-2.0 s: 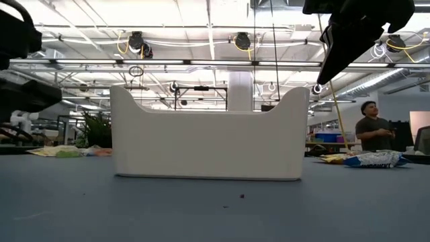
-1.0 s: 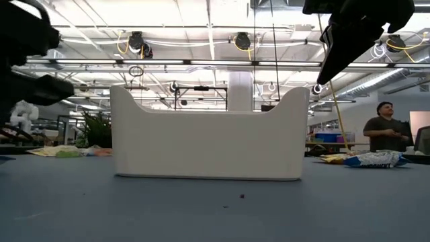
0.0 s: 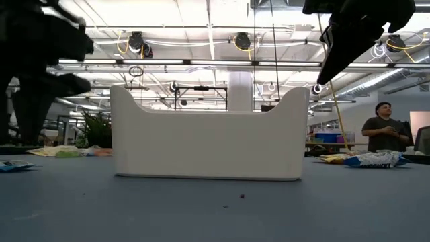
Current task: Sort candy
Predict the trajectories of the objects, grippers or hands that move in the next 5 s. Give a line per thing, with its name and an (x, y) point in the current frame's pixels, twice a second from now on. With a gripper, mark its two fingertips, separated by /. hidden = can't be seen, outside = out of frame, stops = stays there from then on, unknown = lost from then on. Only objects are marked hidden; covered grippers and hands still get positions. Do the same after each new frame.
light blue candy packet: (13, 166) (15, 166) (11, 166) (16, 152) (66, 141) (113, 125) (167, 104) (202, 94) hidden hidden hidden
robot's left gripper: (26, 143)/outside (27, 167)/outside (3, 173)/outside (15, 149)/outside (76, 139)/(69, 141) (124, 120)/(123, 121) (173, 94)/(173, 95) (207, 95)/(207, 95) (207, 123)/(207, 123) (214, 108)/(214, 109) (212, 87)/(213, 87)
robot's right gripper: (321, 84)/(321, 84) (321, 83)/(321, 83) (321, 84)/(321, 84) (321, 83)/(321, 83) (321, 83)/(321, 83) (321, 84)/(321, 84) (321, 83)/(321, 83) (320, 83)/(320, 83) (319, 83)/(319, 83) (320, 113)/(320, 113) (324, 125)/(324, 125)

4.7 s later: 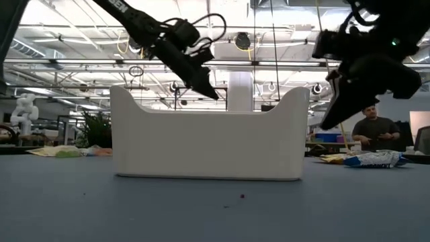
blue and white candy packet: (374, 159) (374, 159) (374, 159) (358, 148) (342, 136) (327, 124) (258, 99) (241, 115) hidden hidden hidden
robot's left gripper: (216, 97)/(217, 97) (208, 80)/(208, 80) (190, 82)/(190, 81) (190, 75)/(190, 75) (189, 78)/(189, 78) (189, 78)/(189, 78) (190, 77)/(189, 76) (190, 76)/(190, 75) (190, 76)/(190, 76) (189, 80)/(189, 80) (189, 81)/(189, 81)
robot's right gripper: (323, 128)/(323, 128) (325, 123)/(325, 123) (352, 135)/(352, 135) (374, 150)/(367, 145) (372, 164)/(366, 160) (313, 123)/(313, 123) (253, 92)/(253, 92) (236, 117)/(236, 117) (231, 132)/(233, 132) (238, 108)/(239, 108) (293, 122)/(293, 122)

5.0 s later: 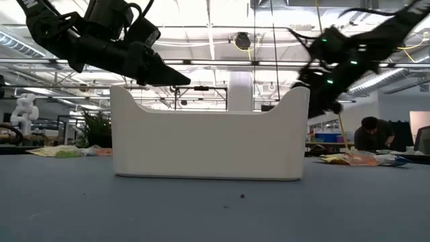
yellow candy packet: (336, 157) (336, 157) (336, 157) (313, 139) (284, 115) (256, 92) (228, 114) hidden hidden hidden hidden
robot's left gripper: (189, 81)/(189, 81) (189, 81)/(189, 81) (189, 81)/(189, 81) (188, 83)/(188, 83) (188, 83)/(188, 83) (188, 83)/(188, 83) (188, 83)/(188, 83) (188, 83)/(188, 83) (182, 97)/(182, 97) (123, 120)/(124, 121) (99, 141)/(102, 145)
robot's right gripper: (293, 122)/(293, 122) (332, 141)/(336, 140) (329, 153)/(341, 152) (338, 158)/(343, 156) (314, 128)/(314, 128) (259, 81)/(259, 81) (228, 123)/(228, 123) (225, 131)/(230, 131) (244, 99)/(244, 99) (283, 77)/(283, 77) (284, 73)/(284, 73)

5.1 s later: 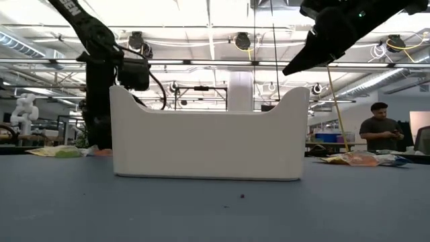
orange candy packet: (106, 152) (105, 153) (104, 153) (107, 153) (110, 153) (109, 153) (109, 153) (109, 152) (109, 151) (110, 149) (127, 131)
robot's left gripper: (97, 143)/(100, 148) (95, 149)/(98, 154) (99, 154)/(99, 154) (106, 150)/(105, 152) (113, 145)/(113, 150) (108, 153)/(108, 158) (107, 146)/(107, 149) (110, 144)/(110, 145) (107, 147)/(107, 152) (104, 154)/(104, 157) (117, 138)/(117, 138)

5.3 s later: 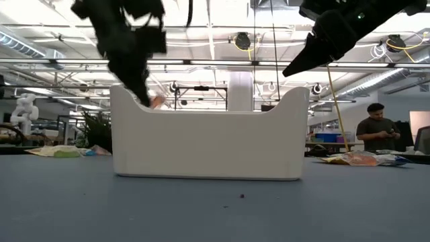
white plastic bin: (209, 140) (209, 140) (209, 140) (204, 140) (204, 140) (204, 140) (204, 140) (204, 140) (204, 140) (217, 140) (220, 140)
orange candy packet: (152, 105) (180, 94) hidden hidden hidden hidden hidden hidden hidden hidden hidden
red and white candy packet: hidden hidden hidden hidden hidden hidden hidden hidden hidden (115, 89) (184, 58)
robot's left gripper: (148, 105)/(148, 104) (176, 97)/(176, 96) (178, 137)/(177, 137) (181, 131)/(174, 130) (158, 79)/(146, 74) outside outside outside outside (117, 79)/(117, 79) (184, 51)/(184, 51)
robot's right gripper: (284, 74)/(284, 74) (282, 88)/(282, 88) (282, 88)/(282, 88) (282, 88)/(282, 88) stops

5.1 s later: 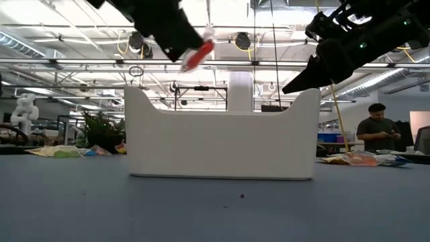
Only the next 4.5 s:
red and white candy packet: (198, 52) (216, 100) hidden hidden hidden hidden hidden hidden hidden hidden
robot's left gripper: (199, 45)/(199, 45) (221, 109)/(221, 109) (219, 115)/(217, 111) (145, 58)/(139, 51) outside outside outside outside outside (20, 127)/(20, 127)

